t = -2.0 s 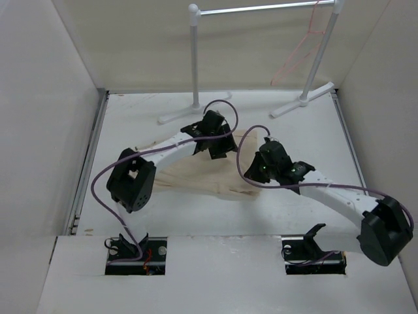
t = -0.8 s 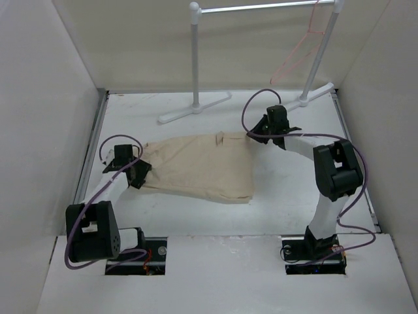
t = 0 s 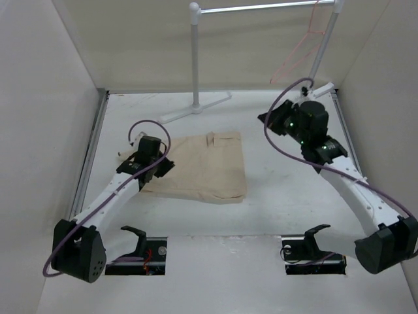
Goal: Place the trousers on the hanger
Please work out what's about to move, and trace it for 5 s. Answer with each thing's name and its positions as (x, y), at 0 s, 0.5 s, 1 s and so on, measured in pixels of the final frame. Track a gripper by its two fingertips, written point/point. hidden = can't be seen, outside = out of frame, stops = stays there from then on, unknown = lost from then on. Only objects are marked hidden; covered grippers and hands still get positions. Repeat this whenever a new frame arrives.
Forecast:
pink wire hanger: (305, 46) (305, 46) (305, 43) (308, 40) (294, 56) (267, 84) (254, 106) (254, 115) (246, 145) (247, 165) (250, 171)
robot's left gripper: (171, 166)/(173, 164) (191, 168)/(197, 165) (190, 170)/(197, 166) (189, 167)/(198, 162) (199, 132)/(210, 126) (238, 105)/(249, 100) (254, 109)/(263, 106) (259, 114)/(261, 113) (252, 141)/(253, 140) (249, 158)/(250, 157) (258, 165)/(258, 165)
robot's right gripper: (260, 115)/(260, 115) (283, 58)/(293, 67) (277, 63)/(278, 64) (280, 55)/(281, 56) (265, 91)/(265, 91) (256, 121)/(256, 121) (251, 136)/(251, 136) (253, 144)/(260, 144) (259, 154)/(260, 154) (251, 154)/(254, 156) (246, 162)/(253, 167)

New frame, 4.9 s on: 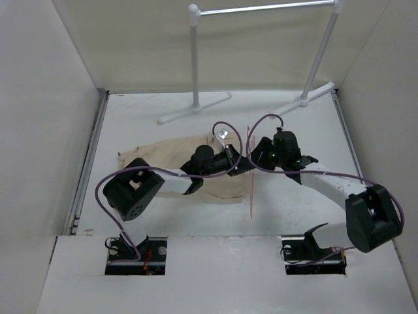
pink wire hanger: (251, 171) (247, 172) (248, 168) (248, 166) (247, 168) (242, 177) (254, 170) (253, 175) (252, 174) (248, 163) (247, 165)
robot's left gripper: (256, 165)/(257, 164) (250, 164)/(250, 163) (253, 164)/(253, 164) (243, 167)/(244, 166) (243, 172)/(244, 172) (244, 178)/(246, 177) (260, 165)/(261, 165) (257, 170)/(259, 170) (249, 171)/(253, 169) (238, 180)/(244, 178) (238, 180)/(240, 180)
robot's right gripper: (246, 158)/(254, 163) (262, 149)/(270, 156) (247, 167)/(251, 171) (254, 161)/(254, 161) (255, 165)/(255, 165) (256, 161)/(260, 163) (263, 156)/(268, 159) (250, 166)/(259, 173) (248, 163)/(248, 163) (253, 154)/(253, 154) (254, 158)/(254, 158)

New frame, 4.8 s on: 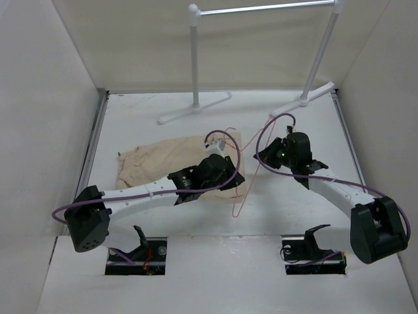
beige trousers: (189, 166) (189, 166) (189, 166) (189, 166) (194, 167) (203, 168) (206, 169) (206, 168) (209, 167) (207, 168) (205, 169)
pink wire hanger: (247, 162) (246, 168) (246, 171) (244, 171) (236, 170) (221, 170) (211, 169) (207, 167) stops
robot's left gripper: (240, 179)/(243, 178) (237, 178)/(239, 177) (245, 184)/(247, 184) (239, 181)/(241, 181) (233, 177)/(234, 176) (216, 182)/(218, 181) (203, 178)/(205, 178) (195, 175)/(197, 175) (199, 174)/(201, 174) (203, 167)/(205, 166) (204, 168)/(206, 168)
robot's right gripper: (254, 156)/(254, 156) (252, 156)/(259, 161) (251, 159)/(253, 160) (239, 164)/(246, 168) (241, 168)/(241, 168) (255, 157)/(255, 157) (260, 162)/(260, 162) (259, 160)/(259, 160) (261, 160)/(266, 166) (242, 139)/(248, 143) (204, 163)/(210, 167)

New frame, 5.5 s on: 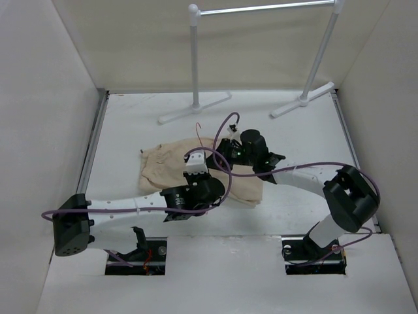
beige trousers: (205, 169) (206, 169) (207, 169) (208, 169) (208, 168) (208, 165) (206, 160) (204, 155) (211, 137) (248, 96) (281, 84)
pink wire hanger: (206, 167) (208, 168) (209, 169) (211, 170) (213, 171) (215, 170) (216, 154) (217, 128) (226, 111) (268, 71) (300, 58)
robot's left gripper: (205, 172)/(208, 171) (184, 164)/(197, 160) (199, 152)/(211, 150) (206, 146)/(208, 145) (207, 146)/(209, 146) (208, 144)/(211, 144) (205, 126)/(212, 124) (192, 94)/(209, 88) (176, 73)/(194, 65) (160, 106)/(180, 95) (164, 137)/(188, 126)
robot's right gripper: (201, 164)/(201, 164) (201, 164)/(201, 164) (203, 167)/(203, 167) (205, 170)/(206, 171) (204, 190)/(211, 192) (206, 186)/(207, 186) (210, 171)/(210, 171) (218, 140)/(218, 140) (226, 113)/(226, 113) (272, 61)/(272, 61) (291, 47)/(291, 47)

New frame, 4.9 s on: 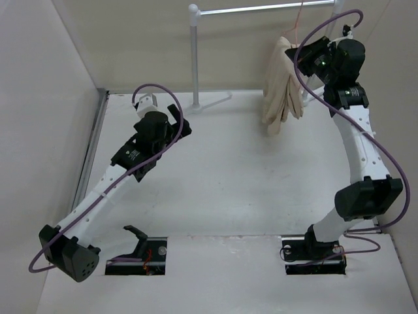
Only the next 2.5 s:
robot's left gripper: (164, 133)/(188, 122) (169, 144)/(192, 134) (170, 148)/(192, 137) (168, 149)/(190, 138) (182, 152)/(205, 144) (195, 163)/(220, 159)
robot's right gripper: (287, 50)/(287, 50) (296, 44)/(296, 44) (293, 45)/(296, 52) (303, 43)/(311, 60) (320, 107)/(330, 125) (306, 150)/(317, 168)

